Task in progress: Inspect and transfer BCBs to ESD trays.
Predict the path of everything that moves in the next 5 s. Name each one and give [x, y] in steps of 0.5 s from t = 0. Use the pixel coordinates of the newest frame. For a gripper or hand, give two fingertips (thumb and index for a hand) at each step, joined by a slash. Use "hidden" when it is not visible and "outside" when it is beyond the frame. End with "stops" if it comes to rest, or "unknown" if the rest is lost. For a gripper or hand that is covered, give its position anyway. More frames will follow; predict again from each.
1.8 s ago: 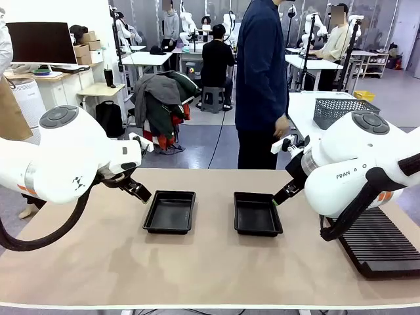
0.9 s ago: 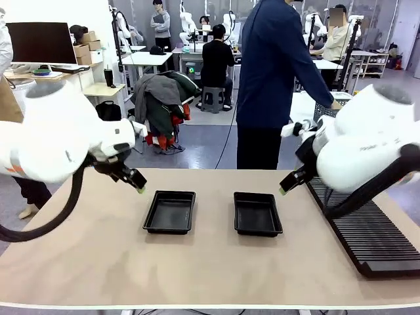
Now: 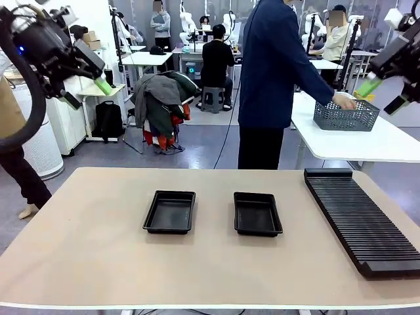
green circuit board: hidden hidden hidden [333, 66] [332, 66] [332, 67] [332, 68] [331, 71] [329, 73] stops
hand on the left: [351, 107]/[356, 108] [343, 90]/[347, 92] [334, 73]/[338, 76] [327, 63]/[330, 69] [313, 75]/[315, 81] [310, 79]/[313, 84] [319, 75]/[321, 80] [326, 73]/[329, 77] [333, 71]/[336, 75] [334, 70]/[337, 74] [335, 73]/[337, 78]
hand on the right: outside outside outside [323, 65]/[332, 59] [322, 67]/[336, 58] [322, 68]/[338, 59] [322, 69]/[336, 61] [321, 70]/[332, 65] [320, 71]/[328, 68] stops
robot's left gripper: [109, 94]/[81, 107] [104, 78]/[76, 98] [104, 68]/[74, 90] [105, 71]/[75, 93] [105, 70]/[75, 92] [97, 55]/[65, 78] [95, 54]/[62, 75] [93, 51]/[58, 69] [93, 50]/[58, 69] [94, 51]/[59, 70] [91, 52]/[55, 70]
robot's right gripper: [386, 113]/[361, 96] [402, 101]/[380, 75] [405, 103]/[384, 76] [403, 105]/[383, 78] [403, 103]/[383, 77] [414, 83]/[392, 55] [419, 82]/[398, 54] outside/[405, 51] outside/[408, 50] stops

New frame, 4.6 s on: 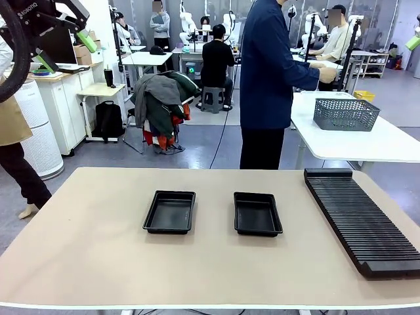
green circuit board: [329, 73] [330, 75] [334, 73] [337, 72] [337, 71] [331, 72] [314, 78] [335, 68] [343, 126] [351, 183] [353, 195]
hand on the left: [334, 70]/[337, 74] [335, 73]/[337, 79] [335, 73]/[338, 78] [336, 73]/[338, 77] [335, 73]/[337, 77] [330, 73]/[331, 79] [303, 82]/[301, 95] [269, 116]/[268, 125] [257, 125]/[257, 132] [246, 134]/[246, 140] [242, 136]/[242, 141]
hand on the right: [320, 70]/[329, 68] [318, 71]/[327, 69] outside outside outside outside [308, 75]/[315, 76] [339, 62]/[347, 62] [345, 118]/[353, 120] [352, 174]/[358, 179] [353, 186]/[360, 192]

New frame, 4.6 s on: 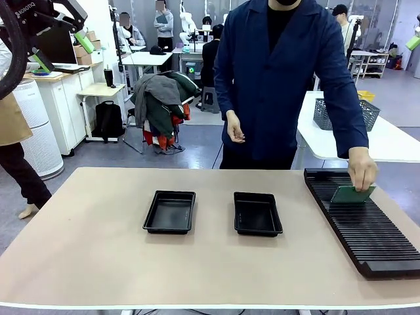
hand on the left: [243, 136]/[243, 141] [241, 136]/[241, 141] [239, 136]/[240, 141] [230, 148]/[230, 153] [250, 150]/[249, 156] [285, 124]/[285, 129] [331, 81]/[334, 85] [346, 106]/[351, 108] [341, 109]/[345, 112] [348, 106]/[354, 108] [350, 70]/[351, 76]
hand on the right: [353, 186]/[359, 191] [353, 186]/[361, 192] [354, 186]/[362, 194] [314, 132]/[320, 135] [291, 129]/[293, 133] outside outside outside outside outside outside
robot's right gripper: outside/[409, 49] outside/[409, 49] outside/[409, 49] outside/[409, 49] outside/[409, 49] outside [416, 116]/[415, 130] [384, 151]/[393, 170] [366, 167]/[377, 185] [359, 176]/[371, 194] [358, 183]/[369, 201]

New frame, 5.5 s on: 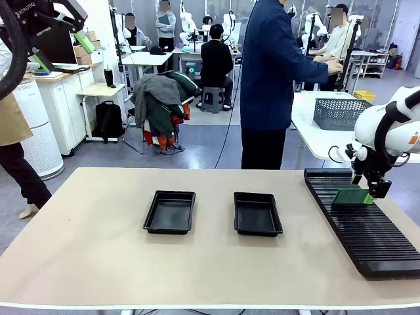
green circuit board: [354, 196] [354, 196] [354, 196] [354, 196] [354, 196] [355, 197] [355, 197] [358, 189] [362, 177] [387, 149] [399, 136]
hand on the left: [339, 66]/[343, 71] [341, 66]/[345, 72] [322, 84]/[322, 90] [321, 86]/[321, 92] [325, 83]/[326, 88] [330, 79]/[331, 84] [336, 75]/[337, 79] [339, 73]/[340, 78] [339, 74]/[341, 79] [341, 73]/[342, 78] [343, 72]/[344, 77]
hand on the right: [324, 65]/[337, 59] [327, 68]/[342, 62] [332, 72]/[349, 62] [334, 73]/[351, 63] [334, 74]/[349, 65] [331, 76]/[343, 72] [329, 73]/[338, 71] [328, 71]/[337, 69] [327, 72]/[335, 71] [327, 72]/[335, 71] outside
robot's right gripper: [355, 184]/[367, 202] [355, 184]/[367, 202] [355, 185]/[365, 201] [356, 189]/[363, 200] [357, 193]/[360, 198] [358, 194]/[359, 195] [358, 194]/[359, 194] [358, 194]/[359, 194] [366, 173]/[367, 173] [401, 135]/[401, 135] outside

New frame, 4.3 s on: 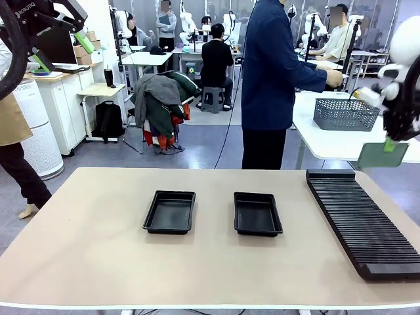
green circuit board: [383, 155] [394, 141] [406, 128] [415, 117] [406, 123] [356, 139] [279, 157] [220, 179] [187, 193] [172, 202] [166, 208]
green circuit board: [339, 77] [340, 75] [341, 73] [342, 72] [341, 72] [333, 71] [322, 70] hidden hidden hidden hidden
hand on the left: [341, 73]/[342, 78] [342, 72]/[343, 77] [344, 71]/[344, 77] [345, 71]/[345, 77] [341, 75]/[342, 78] [333, 74]/[335, 77] [324, 76]/[327, 79] [325, 89]/[329, 92] outside outside outside
hand on the right: [327, 72]/[335, 71] outside outside outside outside outside [313, 70]/[321, 64] outside outside outside outside
robot's right gripper: [385, 151]/[385, 152] [419, 117]/[419, 117] outside outside outside [368, 136]/[368, 136] [273, 158]/[273, 158] [216, 179]/[216, 178] [183, 190]/[183, 190] [171, 201]/[171, 201] [170, 205]/[170, 205]

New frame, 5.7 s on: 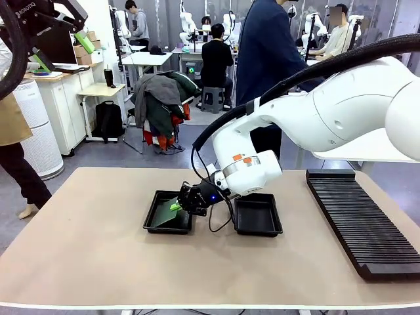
green circuit board: [165, 212] [165, 212] [168, 212] [170, 212] [173, 213] [175, 217] stops
robot's right gripper: [172, 209]/[171, 208] [172, 209]/[172, 208] [173, 210]/[170, 206] [175, 209]/[165, 198] [184, 210]/[163, 198] [199, 199]/[172, 191] [201, 194]/[172, 189] stops

